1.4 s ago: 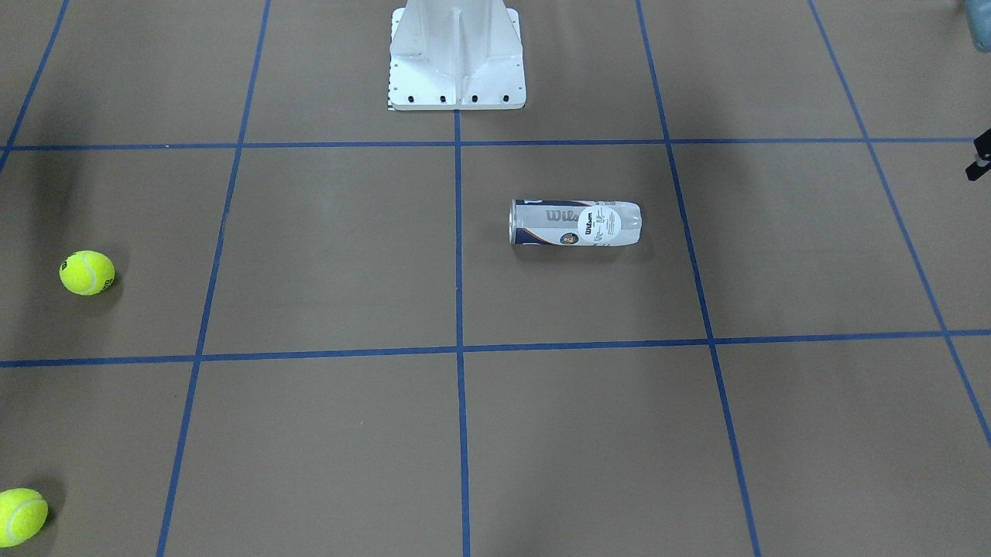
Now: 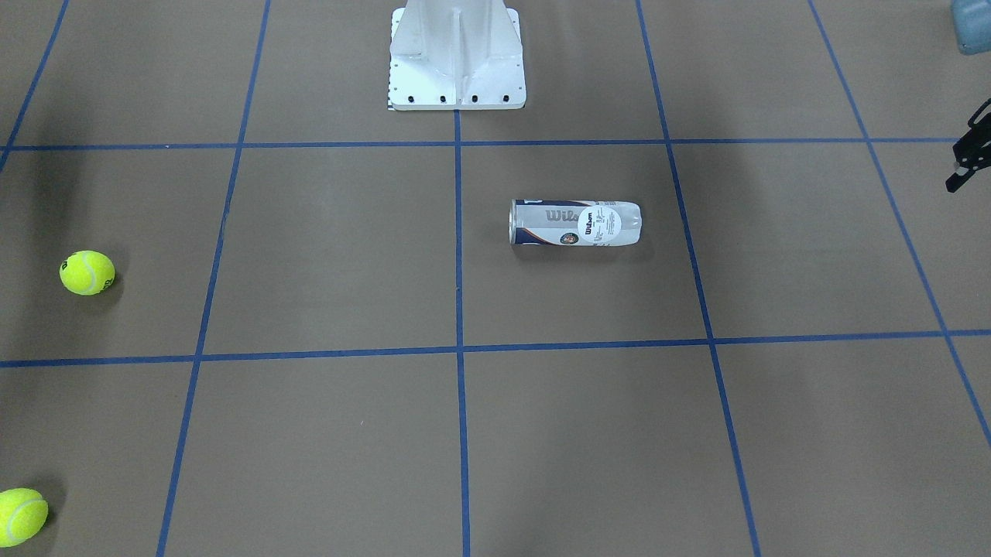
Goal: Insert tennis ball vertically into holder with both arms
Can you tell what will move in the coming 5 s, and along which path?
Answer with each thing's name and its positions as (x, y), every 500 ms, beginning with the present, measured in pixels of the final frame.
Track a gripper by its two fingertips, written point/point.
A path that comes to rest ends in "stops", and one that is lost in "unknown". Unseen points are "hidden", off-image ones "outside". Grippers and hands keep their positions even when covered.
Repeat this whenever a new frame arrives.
robot's left gripper: outside/(950, 188) (924, 240)/(865, 210) (752, 258)/(706, 217) (622, 237)/(588, 189) (570, 232)/(551, 183) (537, 232)/(532, 186) (516, 231)/(518, 188) (503, 245)/(504, 202) (509, 247)/(510, 204) (507, 242)/(509, 200) (511, 235)/(513, 193)

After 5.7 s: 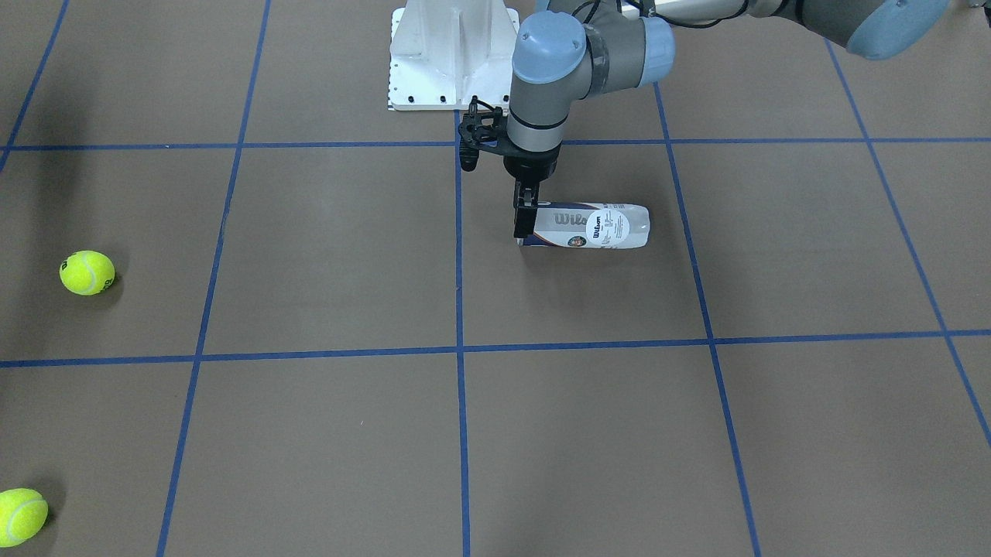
Wilson tennis ball can: (584, 226) (585, 227) (585, 228) (585, 229) (570, 225) (553, 220) (527, 216) (465, 216) (455, 224) (445, 233) (435, 241)
robot's left gripper: (522, 240)/(524, 198) (525, 247)/(526, 205) (524, 250)/(525, 209) (520, 256)/(521, 214) (520, 255)/(521, 217) (511, 249)/(512, 213) (471, 225)/(464, 188) (424, 228)/(402, 189) (428, 242)/(398, 200) (441, 241)/(411, 198) (442, 241)/(412, 198)
robot's right gripper: outside outside outside outside outside outside outside outside outside outside (48, 228)/outside

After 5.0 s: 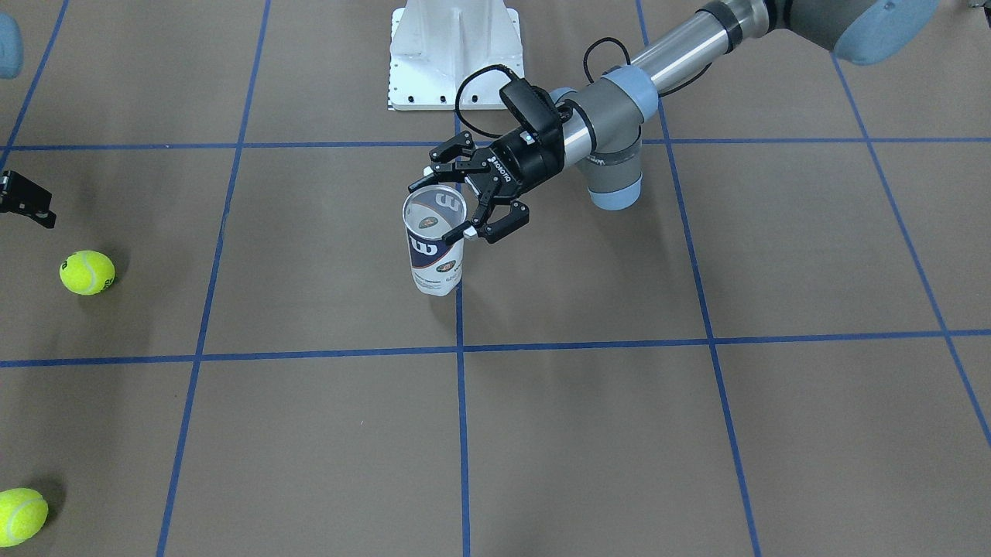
yellow tennis ball: (87, 272) (87, 272) (87, 272) (95, 270) (113, 267) (194, 262) (292, 220) (380, 200) (430, 193) (442, 195) (443, 195)
robot's right gripper: (45, 227)/outside (91, 255)/(29, 260) (115, 271)/(55, 275) (119, 277)/(62, 281) (131, 270)/(88, 273) (215, 266)/(174, 263) (316, 225)/(270, 219) (412, 195)/(366, 189) (465, 202)/(419, 195) stops

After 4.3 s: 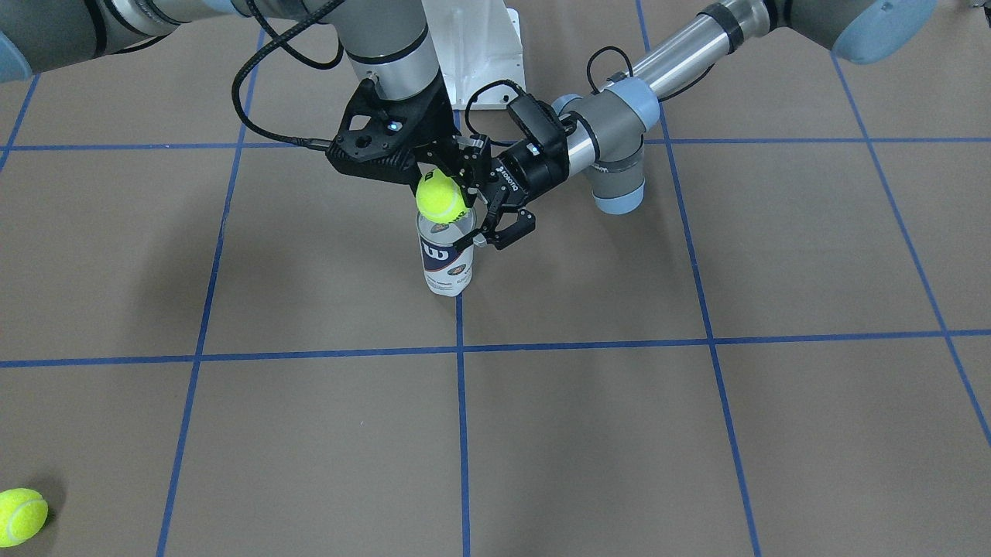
robot's right gripper: (468, 201)/(423, 195) (469, 201)/(424, 195) (469, 202)/(424, 195) (470, 201)/(425, 194) (470, 201)/(424, 194) (473, 201)/(411, 191) (406, 225)/(344, 212) (212, 322)/(145, 303) (60, 482)/outside (44, 526)/outside (48, 529)/outside

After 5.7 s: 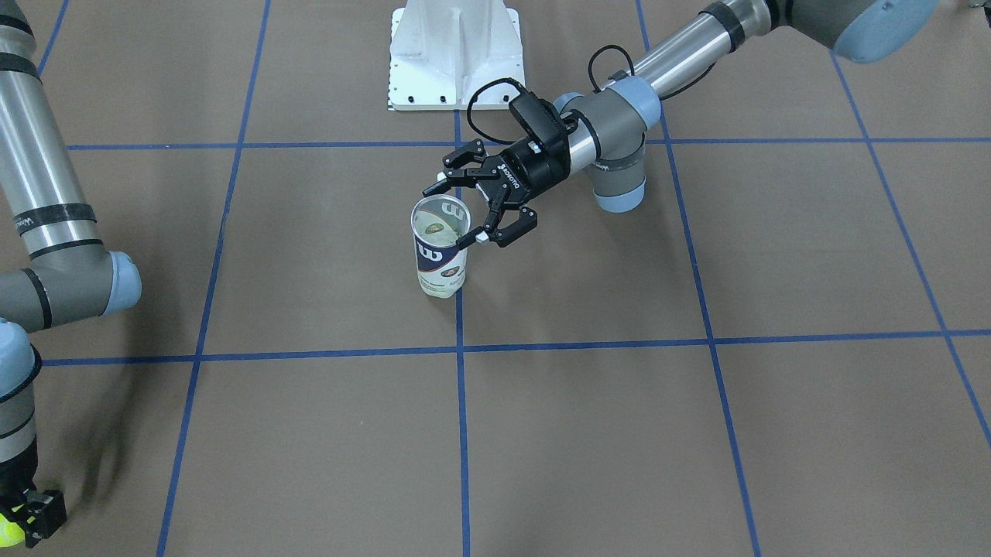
yellow tennis ball: (5, 523) (4, 524) (24, 503) (84, 442) (160, 376) (260, 302) (361, 229) (426, 186) (431, 196) (433, 213) (434, 230)
robot's right gripper: (31, 549)/outside (31, 549)/outside (29, 550)/outside (69, 518)/(25, 496) (243, 328)/(205, 305) (383, 208)/(344, 192) (431, 196)/(390, 182) (450, 207)/(409, 192) (454, 215)/(412, 201) (460, 214)/(403, 195) (458, 209)/(401, 190)

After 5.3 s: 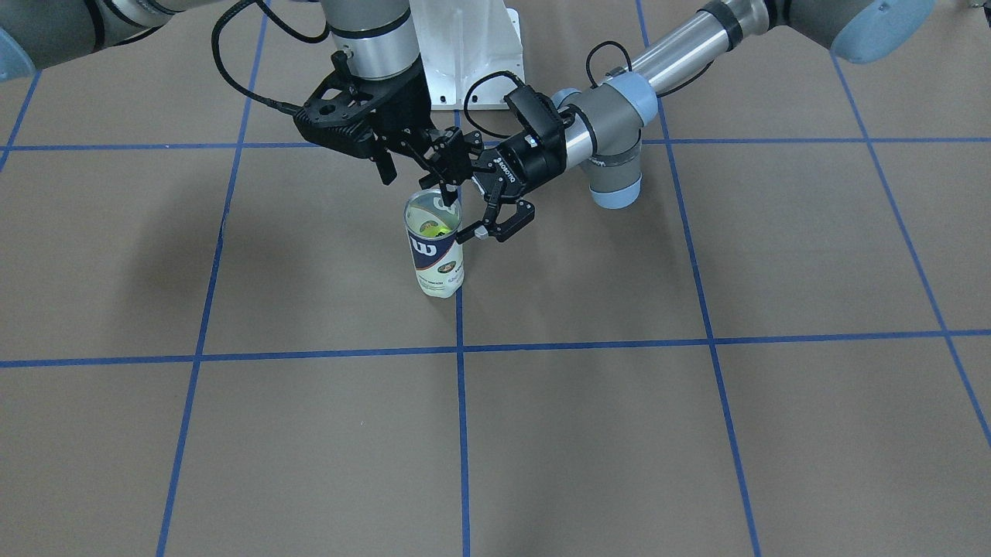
robot's left gripper: (453, 239)/(421, 191) (491, 213)/(456, 164) (585, 213)/(542, 165) (790, 309)/(718, 277) (937, 385)/(851, 367) outside/(920, 344) outside outside outside outside outside
robot's right gripper: (450, 202)/(393, 184) (431, 207)/(375, 187) (352, 228)/(294, 208) (219, 273)/(151, 257) (113, 310)/(35, 298) (23, 310)/outside outside outside outside stops

